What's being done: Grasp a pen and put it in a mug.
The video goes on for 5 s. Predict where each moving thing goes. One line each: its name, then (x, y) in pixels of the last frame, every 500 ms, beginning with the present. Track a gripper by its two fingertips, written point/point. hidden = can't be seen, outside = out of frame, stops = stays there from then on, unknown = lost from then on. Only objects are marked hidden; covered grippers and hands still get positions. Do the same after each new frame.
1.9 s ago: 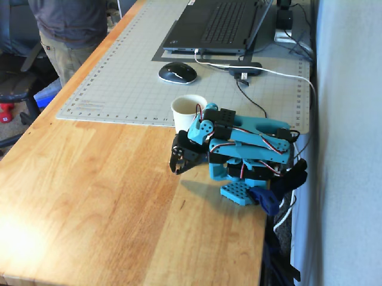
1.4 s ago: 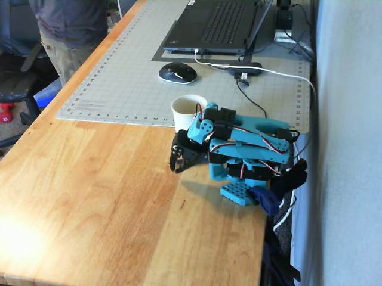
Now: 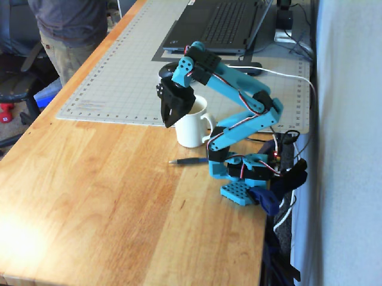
blue and black pen: (197, 161) (197, 161) (197, 161) (197, 161) (197, 161) (197, 163) (198, 164) (193, 167) (164, 173) (104, 132) (116, 69)
gripper: (165, 127)/(165, 126) (169, 133)/(168, 126) (176, 147)/(175, 138) (189, 160)/(188, 151) (192, 164)/(190, 151) (197, 169)/(196, 157) (199, 169)/(198, 166) (196, 171)/(196, 169) (164, 179)/(162, 176) (103, 137)/(102, 133) (113, 69)/(115, 66)

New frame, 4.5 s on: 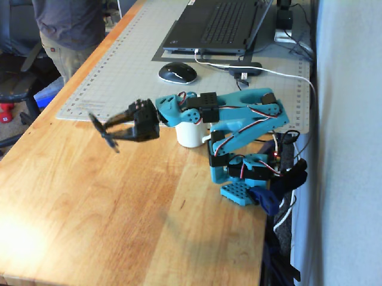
blue and black pen: (104, 132) (116, 69) (164, 41) (175, 49) (176, 69) (178, 78) (182, 96) hidden hidden hidden hidden
gripper: (103, 137)/(102, 133) (113, 69)/(115, 66) (159, 37)/(163, 36) (170, 48)/(174, 47) (172, 74)/(175, 73) (172, 75)/(175, 74) (177, 75)/(184, 72) (163, 69)/(169, 64) (143, 90)/(143, 90) (142, 150)/(142, 150) (170, 175)/(170, 175)

